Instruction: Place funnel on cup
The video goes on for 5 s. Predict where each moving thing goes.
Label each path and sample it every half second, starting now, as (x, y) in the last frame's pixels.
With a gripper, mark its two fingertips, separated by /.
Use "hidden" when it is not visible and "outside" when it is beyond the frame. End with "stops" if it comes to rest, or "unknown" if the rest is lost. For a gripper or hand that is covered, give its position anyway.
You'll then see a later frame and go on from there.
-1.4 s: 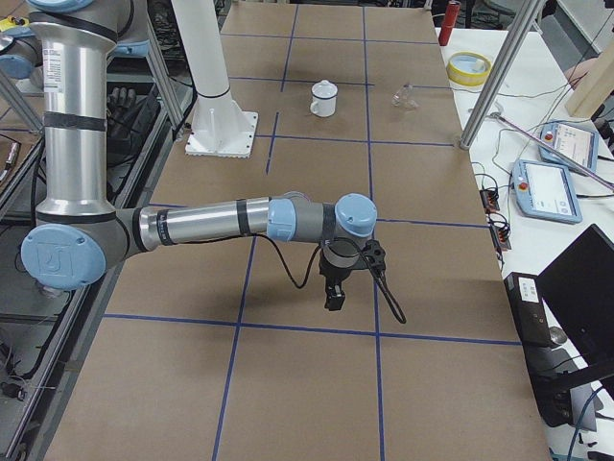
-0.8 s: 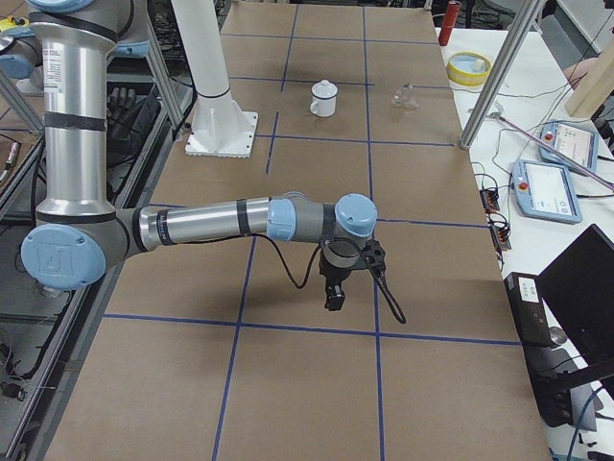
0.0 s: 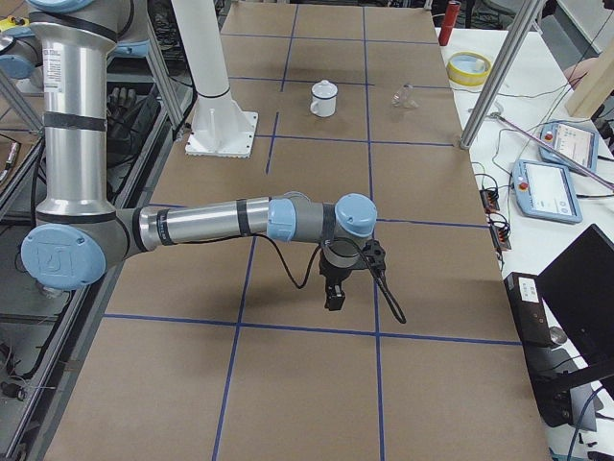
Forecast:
white cup lid: (324, 88) (324, 88) (324, 88) (324, 88) (324, 88) (324, 88) (324, 88) (324, 88) (324, 86) (321, 78) (319, 69)
robot's left gripper: outside outside (357, 22)/(360, 27) (354, 48)/(361, 56) (340, 64)/(349, 73) (327, 74)/(335, 84) (324, 78)/(332, 88) (324, 82)/(331, 91) (325, 86)/(329, 90) (327, 76)/(330, 80) (322, 62)/(325, 66)

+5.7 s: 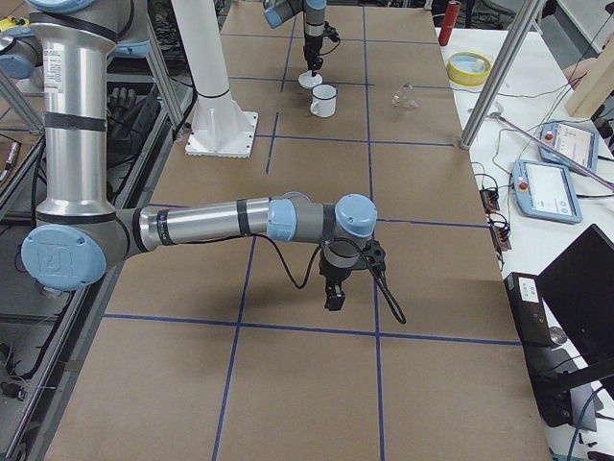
clear glass funnel: (405, 98) (405, 98) (405, 98) (405, 98) (405, 98) (405, 98) (405, 98) (405, 98) (405, 98) (404, 97) (391, 88)
robot's left gripper: (311, 77)/(315, 81) (311, 82)/(315, 86) (311, 80)/(317, 87) (324, 68)/(333, 75) (360, 56)/(372, 57) (390, 66)/(405, 59) (400, 77)/(415, 67) (402, 86)/(417, 76) (405, 91)/(419, 82) (409, 91)/(416, 87) (412, 90)/(413, 90)

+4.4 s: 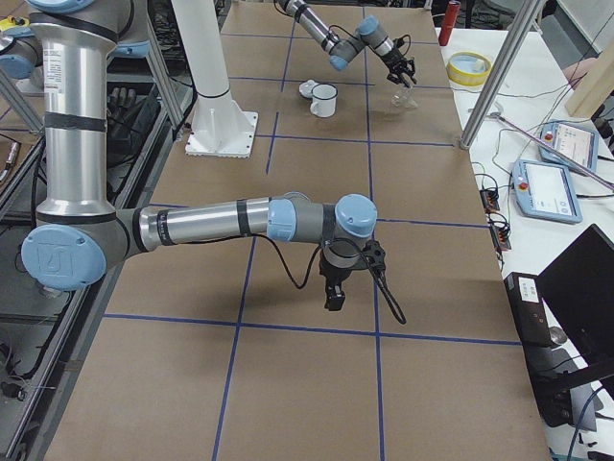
clear glass funnel: (405, 98) (392, 89) (380, 80) (367, 71) (349, 73) (330, 77) (323, 80) (322, 83) (322, 87) stops
robot's left gripper: (409, 91)/(417, 86) (412, 91)/(413, 90) (415, 79)/(415, 78) (383, 69)/(384, 69) (341, 75)/(342, 75) (339, 85)/(340, 86) (336, 88)/(337, 88) (334, 91)/(334, 92) (331, 96)/(332, 96) stops

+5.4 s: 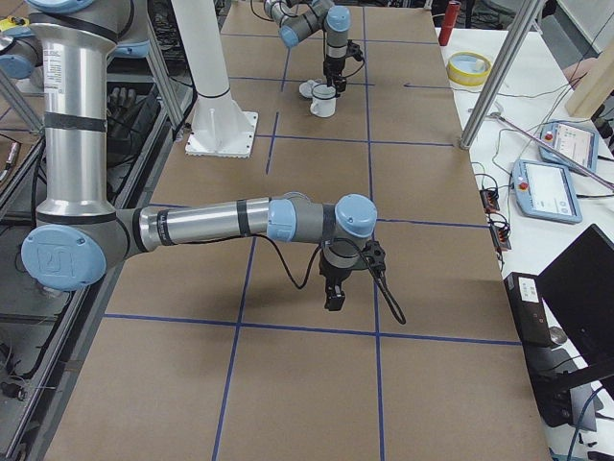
robot's left gripper: (331, 91)/(338, 100) (349, 56)/(356, 67) (359, 21)/(361, 31) outside outside outside outside outside stops

